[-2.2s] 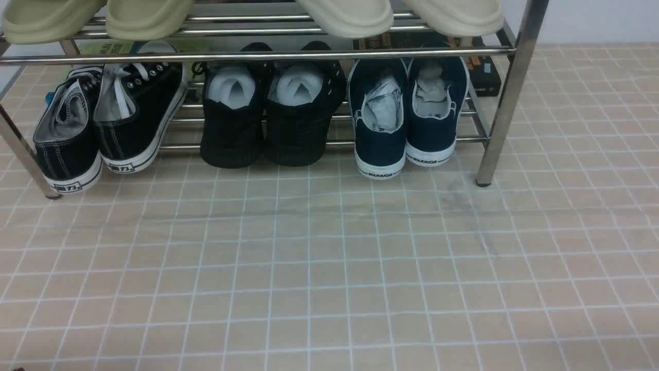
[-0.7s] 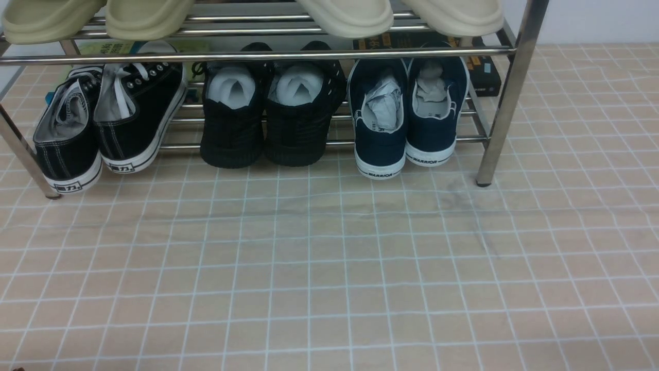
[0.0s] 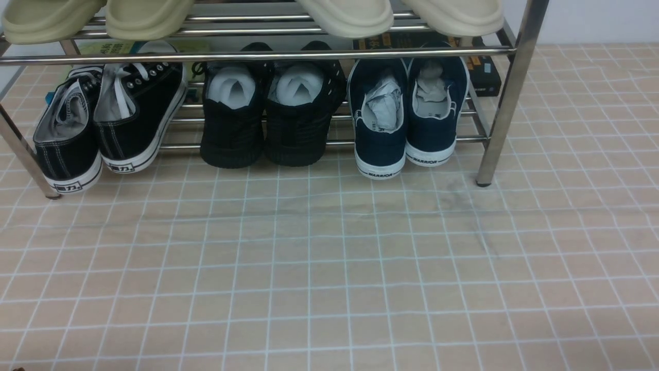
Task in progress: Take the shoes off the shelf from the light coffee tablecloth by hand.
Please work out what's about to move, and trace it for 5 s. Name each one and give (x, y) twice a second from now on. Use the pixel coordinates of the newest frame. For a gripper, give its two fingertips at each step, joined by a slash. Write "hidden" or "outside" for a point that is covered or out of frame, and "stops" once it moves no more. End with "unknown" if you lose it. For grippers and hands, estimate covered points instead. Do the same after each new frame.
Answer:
navy slip-on shoe: (378, 116) (378, 116) (378, 116) (378, 116) (378, 116) (378, 117) (382, 118) (393, 118) (404, 118) (418, 134) (444, 180)
robot's right gripper: outside outside (566, 282)/(567, 282) (407, 214)/(408, 214) (362, 115)/(380, 114) (350, 123)/(376, 118) (357, 137)/(376, 132) (369, 132)/(372, 131) (389, 121)/(392, 120) (398, 91)/(402, 89) (467, 122)/(471, 120)

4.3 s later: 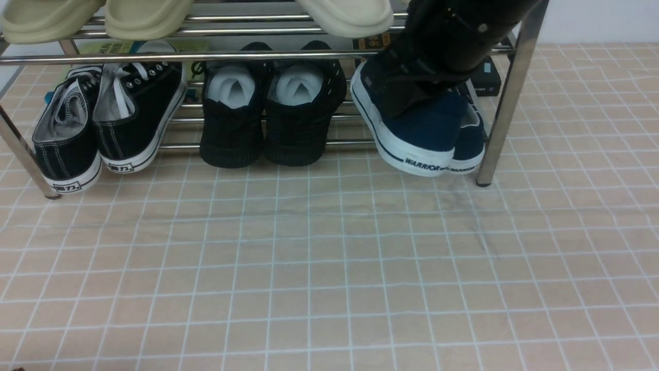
navy slip-on shoe: (408, 115) (434, 161) (459, 207) (454, 267) (413, 244) (395, 237) (393, 240) stops
robot's right gripper: (394, 103)/(398, 101) (429, 97)/(433, 95) (469, 181)/(473, 179) (430, 271)/(434, 268) (377, 253)/(381, 251) (389, 232)/(393, 230) (374, 252)/(381, 248) (352, 260)/(379, 250) (407, 134)/(407, 133) (431, 123)/(449, 117) (417, 131)/(450, 118)

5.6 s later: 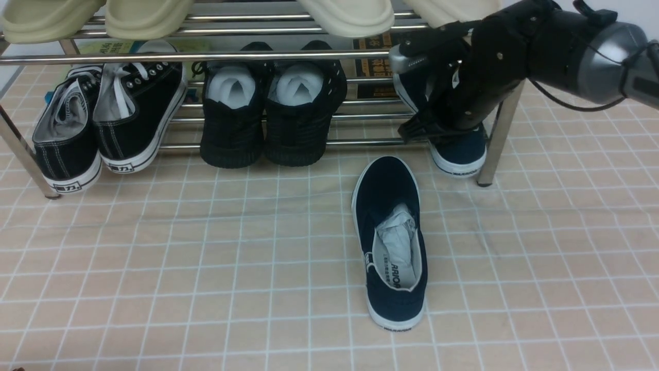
navy slip-on shoe: (443, 114) (489, 129) (494, 187) (490, 218) (475, 213) (467, 216) (459, 223) (453, 230) stops
robot's right gripper: (435, 136)/(437, 135) (483, 137)/(486, 136) (509, 223)/(512, 222) (471, 219)/(474, 218) (465, 219)/(468, 219) (455, 231)/(458, 231) (436, 242)/(450, 240) (452, 205)/(471, 200) (591, 115)/(591, 115) outside outside

